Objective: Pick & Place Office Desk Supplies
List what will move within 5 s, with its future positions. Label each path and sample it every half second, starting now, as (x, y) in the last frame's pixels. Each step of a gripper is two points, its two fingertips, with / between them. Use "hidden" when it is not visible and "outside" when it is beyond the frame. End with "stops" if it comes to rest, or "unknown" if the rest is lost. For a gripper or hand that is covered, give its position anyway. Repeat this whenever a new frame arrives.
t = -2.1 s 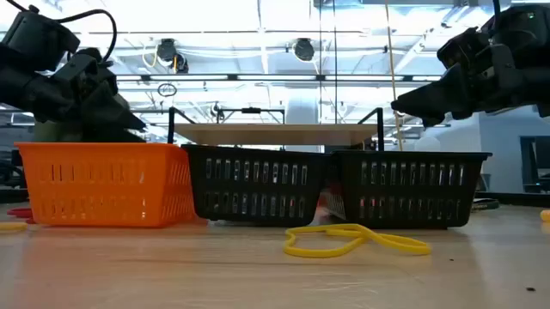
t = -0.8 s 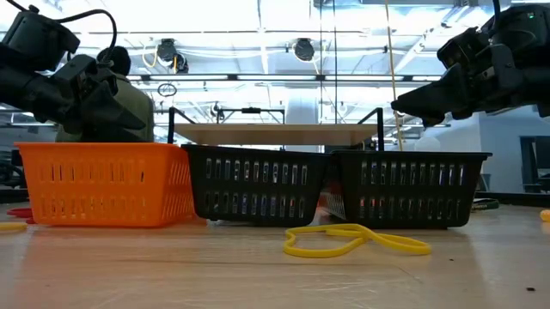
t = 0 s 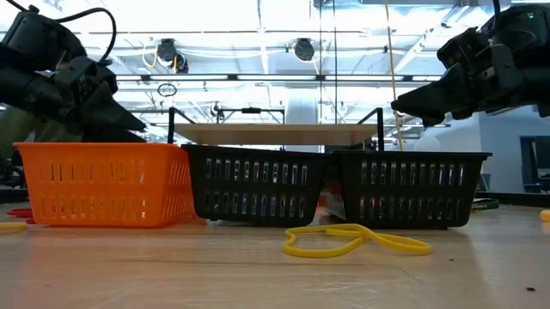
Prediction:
robot's left gripper: (147, 144)/(146, 129) (154, 133)/(157, 119) (153, 134)/(154, 120) (147, 148)/(148, 140) stops
robot's right gripper: (409, 122)/(403, 126) (403, 78)/(398, 89) (428, 107)/(419, 118) (426, 160)/(422, 167) (393, 115)/(391, 120) (432, 116)/(429, 119) (429, 167)/(426, 166) (424, 176)/(420, 176) (423, 181)/(420, 180) (439, 200)/(435, 198) (426, 199)/(424, 198)

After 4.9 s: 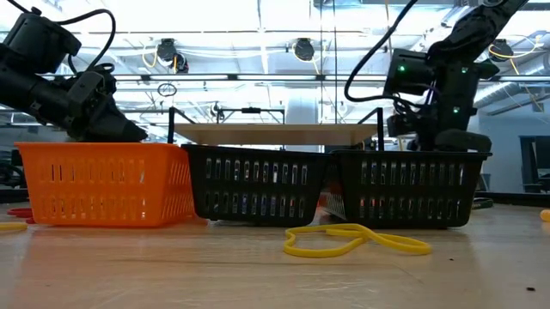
yellow Crayola crayon box: (458, 203) hidden hidden (382, 100) (354, 2) (308, 46) (288, 75) (267, 104) (268, 106) (272, 175) (272, 175)
robot's left gripper: (146, 150)/(148, 140) (146, 150)/(147, 140) (146, 150)/(148, 141) (145, 151)/(148, 140) (148, 146)/(151, 135) (148, 145)/(150, 132) (149, 144)/(151, 130) (150, 141)/(152, 126) (150, 141)/(152, 126) (150, 141)/(152, 126) (154, 125)/(151, 107)
robot's right gripper: (432, 200)/(428, 199) (426, 198)/(426, 198) (419, 158)/(419, 158) (394, 78)/(394, 78) outside (329, 35)/(329, 35) (300, 50)/(300, 50) (294, 86)/(294, 86) (294, 87)/(294, 87) (296, 80)/(295, 83) (307, 53)/(300, 60)

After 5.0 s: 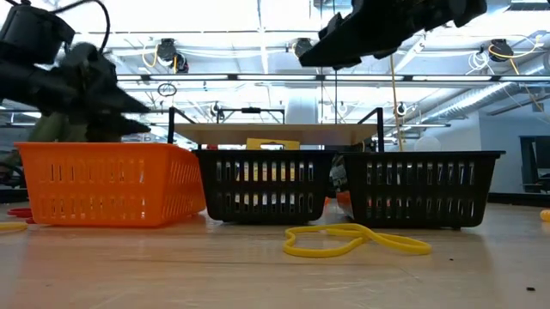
robot's left gripper: (154, 125)/(151, 107) (147, 36)/(128, 8) (134, 57)/(130, 41) (3, 91)/outside outside outside outside outside outside outside outside
robot's right gripper: (307, 53)/(300, 60) outside (334, 18)/(331, 20) (325, 51)/(324, 52) (322, 23)/(321, 26) stops

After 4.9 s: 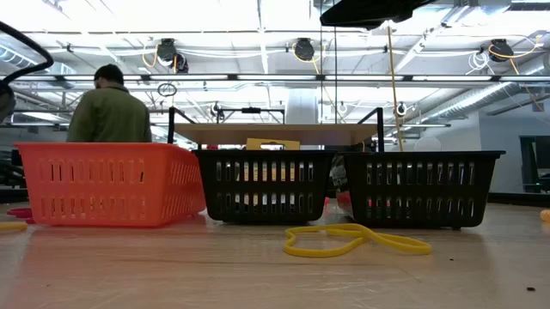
yellow Crayola crayon box: hidden hidden hidden (15, 74) (101, 38) (199, 13) (228, 41) (256, 69) (259, 95) (265, 144) (266, 176)
robot's left gripper: outside outside outside outside outside outside (229, 34)/(229, 34) (232, 39)/(232, 39) (233, 47)/(233, 47) (233, 72)/(232, 70) (247, 75)/(243, 59)
robot's right gripper: (323, 19)/(321, 22) (323, 19)/(321, 22) (319, 9)/(318, 12) (319, 9)/(318, 12) (319, 9)/(318, 12) (318, 6)/(317, 8) stops

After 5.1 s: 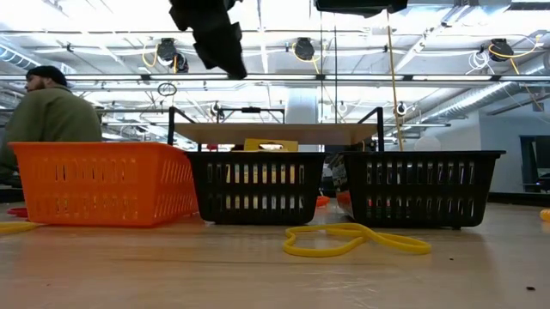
robot's left gripper: (242, 76)/(236, 59) (126, 91)/(115, 88) (54, 112)/(39, 121) (24, 150)/(12, 163) (37, 169)/(41, 179) (42, 169)/(55, 178) (17, 162)/(25, 175) (23, 185)/(32, 199) (53, 188)/(62, 201) (65, 202)/(65, 203) (74, 180)/(74, 180)

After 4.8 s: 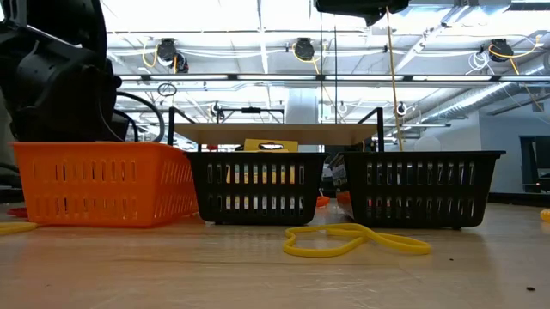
yellow Crayola crayon box: hidden hidden (152, 127) (176, 68) (203, 21) (235, 35) (247, 81) (248, 103) (260, 162) (265, 185) (265, 185)
robot's left gripper: (67, 200)/(67, 200) (95, 129)/(95, 129) (133, 92)/(133, 92) (158, 22)/(158, 22) outside outside (218, 36)/(218, 36) (218, 40)/(218, 40) (229, 55)/(229, 47) (259, 45)/(258, 38) (247, 27)/(247, 24)
robot's right gripper: (318, 3)/(317, 7) (318, 3)/(317, 7) (318, 3)/(317, 7) (318, 3)/(317, 7) outside/(320, 1) outside/(331, 1) outside/(331, 1) outside/(331, 1) outside/(331, 1) (348, 10)/(347, 14) (371, 13)/(369, 16)

